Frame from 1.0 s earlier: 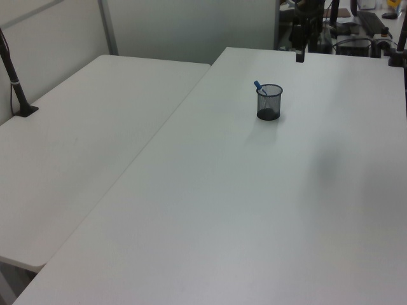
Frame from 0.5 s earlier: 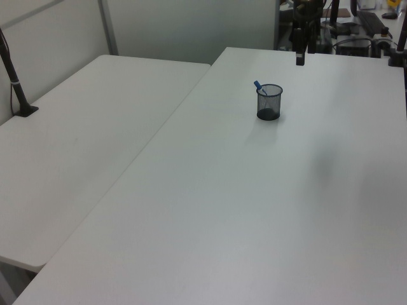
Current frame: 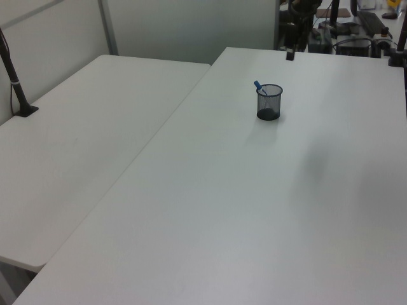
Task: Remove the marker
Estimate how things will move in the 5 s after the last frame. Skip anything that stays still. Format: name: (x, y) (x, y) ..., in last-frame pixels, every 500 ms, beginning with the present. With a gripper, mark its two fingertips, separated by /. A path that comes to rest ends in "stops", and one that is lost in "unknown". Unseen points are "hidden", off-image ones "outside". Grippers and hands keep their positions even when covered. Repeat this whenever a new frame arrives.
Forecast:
white marker with blue cap: (266, 98) (266, 98) (266, 98) (266, 98) (266, 99) (266, 96) (265, 89) (263, 85) (260, 119) (257, 145) (253, 155)
gripper: (301, 49)/(290, 60) (279, 46)/(266, 55) (269, 64)/(259, 76) (261, 73)/(253, 82) (256, 80)/(250, 87) (253, 82)/(252, 84) (248, 56)/(246, 57) (249, 40)/(247, 42) (243, 102)/(241, 103) (239, 129)/(236, 132) (237, 117)/(224, 130)

